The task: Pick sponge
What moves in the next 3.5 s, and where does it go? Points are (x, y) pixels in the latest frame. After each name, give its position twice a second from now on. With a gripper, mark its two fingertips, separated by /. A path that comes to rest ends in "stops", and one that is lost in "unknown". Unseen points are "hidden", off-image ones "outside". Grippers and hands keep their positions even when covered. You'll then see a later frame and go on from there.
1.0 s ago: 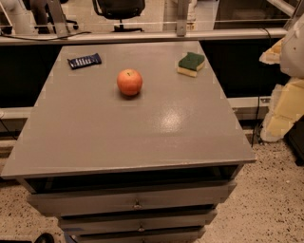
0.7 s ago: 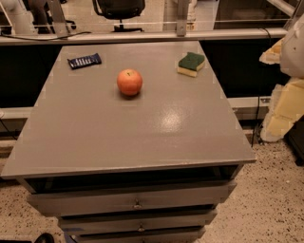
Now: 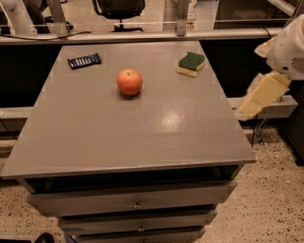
green and yellow sponge: (191, 64) (191, 64) (191, 64) (191, 64) (191, 64) (190, 61) (189, 57) (188, 55)
robot gripper: (239, 117)/(256, 52) (209, 92)/(233, 48) (188, 77)/(209, 50) (181, 76)/(200, 54) (180, 77)/(192, 56) (181, 73)/(192, 53) (183, 69)/(191, 50) (183, 66)/(191, 48)

